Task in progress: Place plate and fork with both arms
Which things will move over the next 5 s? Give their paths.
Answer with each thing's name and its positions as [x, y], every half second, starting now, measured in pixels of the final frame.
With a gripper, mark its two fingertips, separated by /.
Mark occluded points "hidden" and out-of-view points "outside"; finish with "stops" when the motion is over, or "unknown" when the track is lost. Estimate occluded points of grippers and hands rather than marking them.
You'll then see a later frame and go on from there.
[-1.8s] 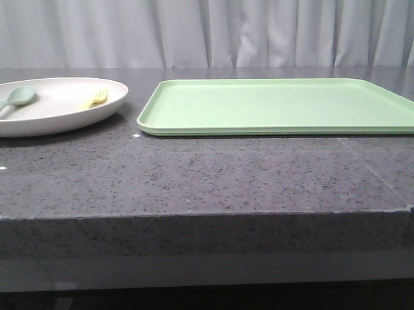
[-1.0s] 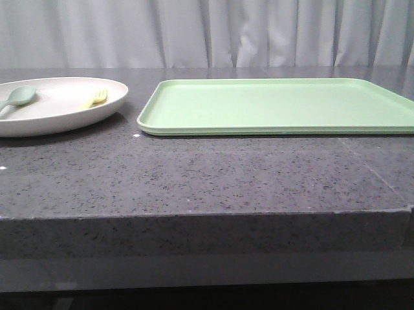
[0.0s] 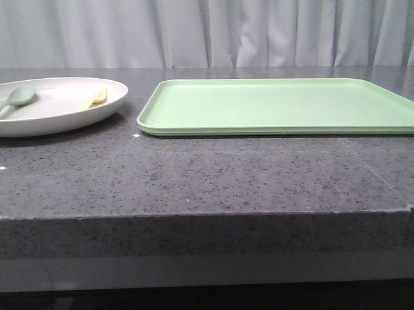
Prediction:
pale pink plate: [49, 107] [49, 107] [49, 107] [49, 107] [49, 107] [49, 107] [49, 106] [98, 87] [184, 62] [236, 86] [249, 94]
yellow plastic fork: [88, 104] [88, 104] [88, 104] [88, 104] [88, 104] [88, 104] [88, 104] [139, 87] [226, 67] [272, 91] [284, 97]
pale green spoon: [8, 102] [8, 102] [8, 102] [8, 102] [8, 102] [8, 102] [8, 101] [60, 82] [149, 58] [198, 83] [212, 93]
robot's left gripper: outside outside outside outside outside outside outside [4, 77]/[5, 76] [113, 53]/[115, 52] [169, 85]/[170, 84] [179, 94]/[182, 92]

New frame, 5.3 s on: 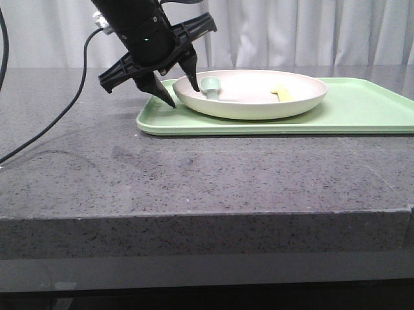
robot's left gripper: [174, 96]/[194, 85] [147, 28]/[172, 15] outside outside outside outside outside outside outside stops
robot's right gripper: outside outside outside outside outside outside outside [272, 38]/[312, 38] [274, 73]/[311, 72] [269, 86]/[306, 86] [269, 89]/[305, 89]

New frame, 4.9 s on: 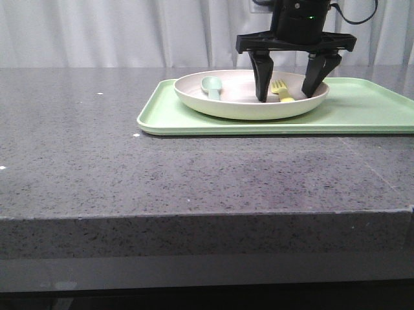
pale pink plate: [250, 94] [256, 94] [260, 94] stops
yellow plastic fork: [285, 96] [287, 96] [284, 96] [284, 96] [284, 96] [296, 78] [344, 12] [400, 64] [382, 98] [376, 106] [374, 106]
pale green spoon: [213, 93] [217, 93] [221, 93] stops
robot's right gripper: [269, 89]/[305, 89] [273, 90]/[294, 90] [275, 90]/[292, 90] [275, 90]/[292, 90] [279, 90]/[289, 90] [283, 78]/[294, 78] outside [391, 65]/[404, 65] [370, 99]/[382, 100] [363, 96]/[389, 98] [388, 31]/outside

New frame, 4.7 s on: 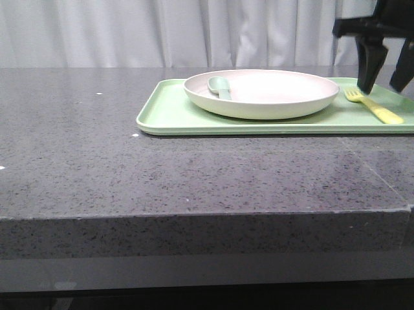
robot's right gripper: [367, 80]/[395, 82] outside outside outside outside outside outside outside outside outside outside

